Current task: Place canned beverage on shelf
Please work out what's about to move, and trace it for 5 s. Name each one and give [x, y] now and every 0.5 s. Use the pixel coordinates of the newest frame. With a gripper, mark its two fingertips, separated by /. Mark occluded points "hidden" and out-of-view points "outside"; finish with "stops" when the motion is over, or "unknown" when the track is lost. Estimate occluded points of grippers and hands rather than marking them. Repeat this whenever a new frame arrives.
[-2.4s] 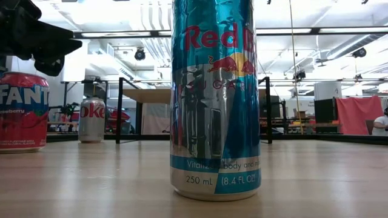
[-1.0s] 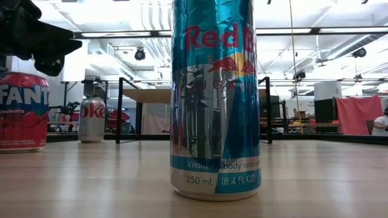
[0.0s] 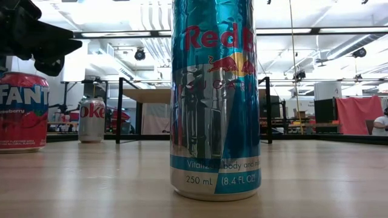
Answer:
dark red soda can: hidden hidden hidden [345, 91] [291, 101] [279, 108] [267, 116] stops
robot's right gripper: outside outside outside [318, 54]/[333, 61] [274, 84]/[288, 89] [260, 93]/[276, 98] [257, 90]/[274, 98] [251, 54]/[257, 72] [236, 44]/[220, 58] [214, 58]/[203, 69] [209, 76]/[201, 82]

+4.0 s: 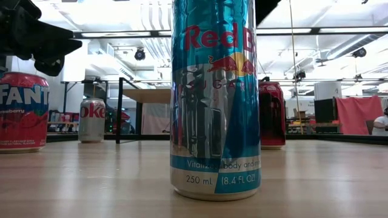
robot's right gripper: [236, 44]/[220, 58] [214, 58]/[203, 69] [209, 76]/[201, 82] [213, 82]/[205, 89] [203, 72]/[198, 80] [201, 72]/[199, 83] [199, 75]/[200, 83] [195, 78]/[206, 87] [201, 71]/[213, 75] [204, 74]/[220, 80] [209, 76]/[226, 84]

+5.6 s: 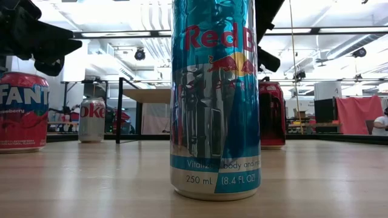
robot's right gripper: [210, 82]/[227, 88] [203, 78]/[226, 85] [216, 85]/[230, 90] [212, 89]/[228, 93] [211, 91]/[225, 95] [210, 89]/[222, 94] [210, 89]/[228, 96] [215, 86]/[232, 91] [205, 82]/[223, 88] [207, 82]/[220, 85] [209, 86]/[220, 86]

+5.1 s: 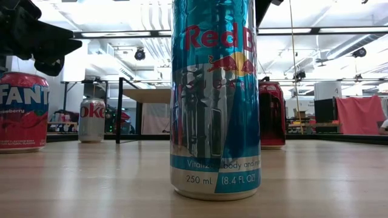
robot's right gripper: [209, 86]/[220, 86] [212, 87]/[222, 90] [206, 100]/[217, 102] [200, 109]/[209, 109] [203, 107]/[217, 110] [204, 99]/[217, 100] [205, 96]/[219, 98] [206, 102]/[221, 104] [197, 105]/[220, 107] [204, 94]/[234, 97] [209, 88]/[244, 92]

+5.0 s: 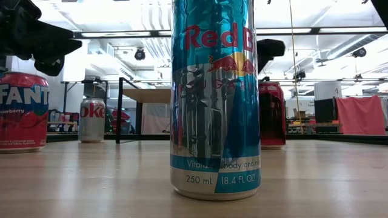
robot's right gripper: [210, 89]/[245, 92] [205, 72]/[239, 75] [203, 79]/[236, 84] [203, 84]/[234, 89] [210, 90]/[228, 93] [218, 95]/[218, 95] [210, 90]/[219, 91] [203, 87]/[236, 89] [205, 93]/[237, 93] [203, 97]/[234, 97] [210, 98]/[227, 99]

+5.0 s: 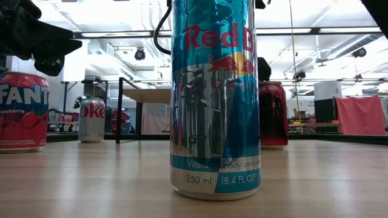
robot's right gripper: [210, 98]/[227, 99] [207, 91]/[224, 92] [193, 43]/[209, 46] [181, 24]/[197, 28] [176, 44]/[190, 46] [178, 46]/[191, 48] [178, 53]/[190, 56] [178, 57]/[190, 60] stops

